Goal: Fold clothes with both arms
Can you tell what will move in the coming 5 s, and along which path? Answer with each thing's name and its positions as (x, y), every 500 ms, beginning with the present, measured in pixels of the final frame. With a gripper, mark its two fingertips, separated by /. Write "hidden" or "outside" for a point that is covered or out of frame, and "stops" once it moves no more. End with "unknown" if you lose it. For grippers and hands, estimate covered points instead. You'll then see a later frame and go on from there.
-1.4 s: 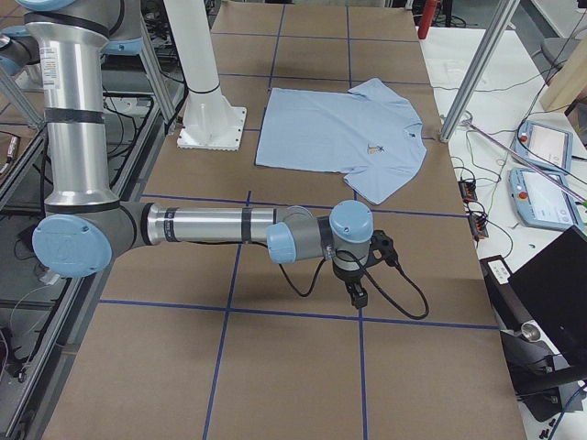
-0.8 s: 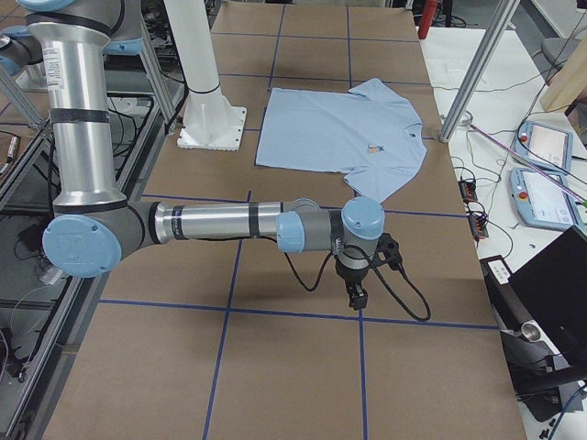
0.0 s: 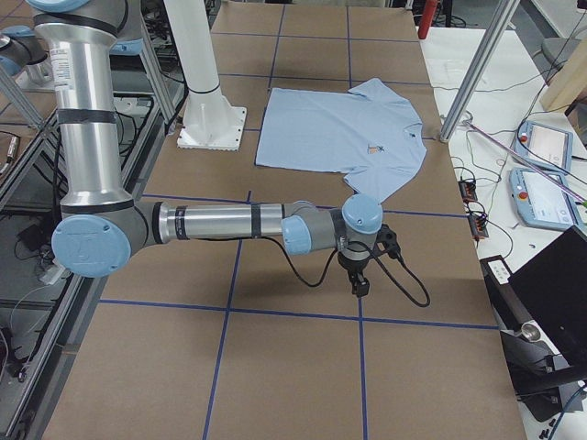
robot's right gripper: (343, 264)/(356, 292) (364, 226)/(374, 250) (383, 192)/(386, 214) (391, 178)/(385, 198) (386, 184)/(379, 202) (381, 190)/(375, 206) (379, 195)/(373, 209) (378, 198)/(374, 208) (377, 202)/(377, 202) (378, 189)/(378, 189) (376, 160)/(376, 160)

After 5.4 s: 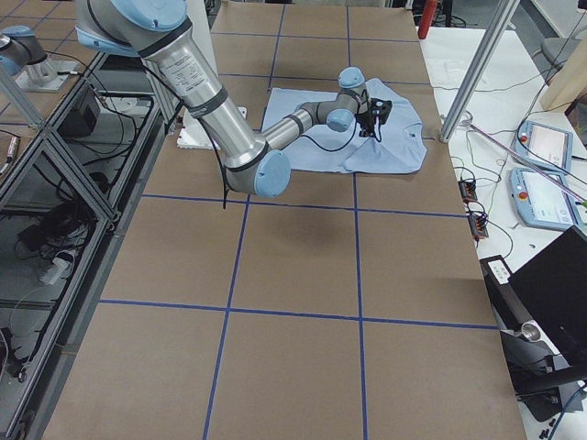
robot's left gripper: outside/(340, 1) outside/(340, 1) (354, 8)/(349, 13) (360, 42)/(359, 47) (371, 66)/(371, 72) (373, 75)/(374, 81) (376, 80)/(376, 83) (377, 82)/(377, 82) (377, 94)/(377, 94) (384, 102)/(384, 102) (364, 93)/(367, 96)
robot's right gripper: (373, 136)/(373, 136) (377, 126)/(377, 126) (379, 126)/(375, 133) (370, 116)/(364, 134) (353, 131)/(350, 151) (351, 146)/(350, 167) (353, 149)/(352, 170) (354, 152)/(353, 172) (355, 157)/(356, 177) (356, 157)/(356, 177) (345, 141)/(340, 161)

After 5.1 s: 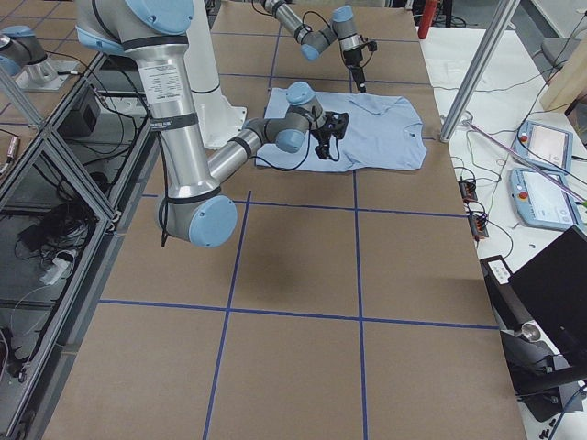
robot's left gripper: (360, 91)/(363, 94) (353, 86)/(356, 88) (353, 86)/(355, 88) (352, 87)/(355, 88) (352, 86)/(355, 88) (329, 83)/(332, 84) (303, 73)/(305, 77) (285, 80)/(288, 85) (278, 86)/(281, 91) (276, 88)/(277, 93) (271, 91)/(272, 94)
robot's right gripper: (337, 138)/(330, 159) (281, 135)/(270, 152) (263, 150)/(252, 164) (263, 157)/(255, 166) (260, 163)/(259, 164) (259, 161)/(259, 161) (260, 156)/(259, 156) stops

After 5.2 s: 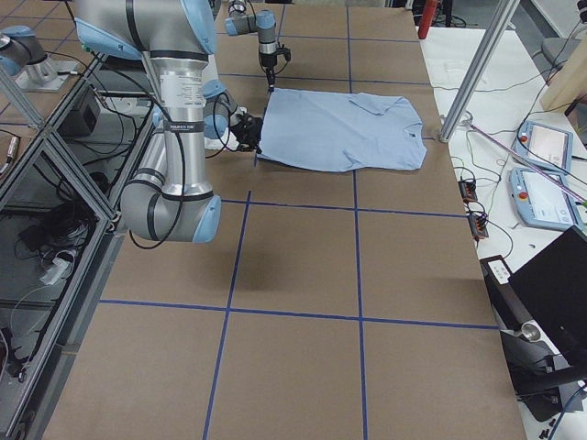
light blue t-shirt: (339, 132) (331, 131) (324, 130) (332, 131) (341, 131) (351, 130) (360, 129) stops
robot's left gripper: (271, 93)/(272, 93) (269, 91)/(269, 91) (250, 85)/(250, 85) (262, 76)/(262, 76) (304, 72)/(304, 72) (344, 77)/(344, 77) (369, 81)/(370, 81) (375, 83)/(375, 83) (376, 85)/(376, 85) (374, 83)/(376, 86) (369, 83)/(371, 86)
robot's right gripper: (260, 153)/(260, 154) (260, 154)/(260, 154) (248, 155)/(247, 156) (264, 146)/(264, 146) (314, 142)/(314, 142) (366, 152)/(366, 152) (394, 157)/(393, 158) (395, 159)/(395, 160) (394, 161)/(394, 162) (396, 151)/(390, 163) (363, 150)/(354, 165)

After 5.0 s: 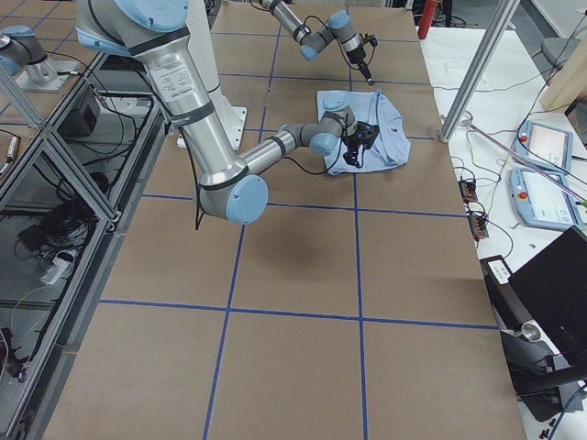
light blue t-shirt: (361, 132) (361, 132) (361, 132) (361, 132) (361, 132) (361, 131) (343, 135) (314, 143) (295, 148) stops
robot's left gripper: (369, 83)/(372, 86) (364, 82)/(366, 85) (363, 81)/(365, 85) (363, 82)/(365, 85) (363, 82)/(365, 85) (361, 82)/(363, 85) (362, 79)/(363, 82) (353, 80)/(355, 82) (326, 85)/(330, 85) (305, 93)/(309, 95) (301, 100)/(304, 102)
robot's right gripper: (366, 150)/(358, 165) (342, 156)/(330, 172) (335, 166)/(325, 179) (333, 166)/(324, 177) (333, 168)/(328, 174) (332, 168)/(332, 169) (299, 155)/(299, 155) (239, 146)/(238, 146) (242, 141)/(236, 148) (291, 129)/(276, 145) (306, 130)/(292, 146)

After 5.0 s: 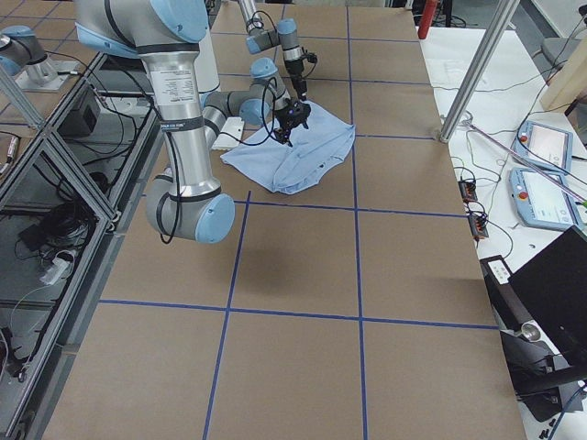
light blue t-shirt: (295, 148) (298, 147) (301, 146) (306, 144) (320, 141) (334, 137) (344, 135) stops
robot's left gripper: (301, 100)/(304, 102) (301, 101)/(303, 103) (303, 101)/(303, 101) (335, 99)/(335, 99) (384, 97)/(385, 97) (393, 98)/(394, 98) (375, 89)/(378, 90) stops
robot's right gripper: (306, 130)/(291, 146) (308, 130)/(293, 146) (308, 130)/(294, 146) (309, 125)/(295, 142) (313, 119)/(300, 137) (314, 120)/(301, 137) (304, 122)/(299, 139) (295, 128)/(297, 138) (294, 132)/(297, 138) (298, 136)/(298, 136) (296, 141)/(296, 141)

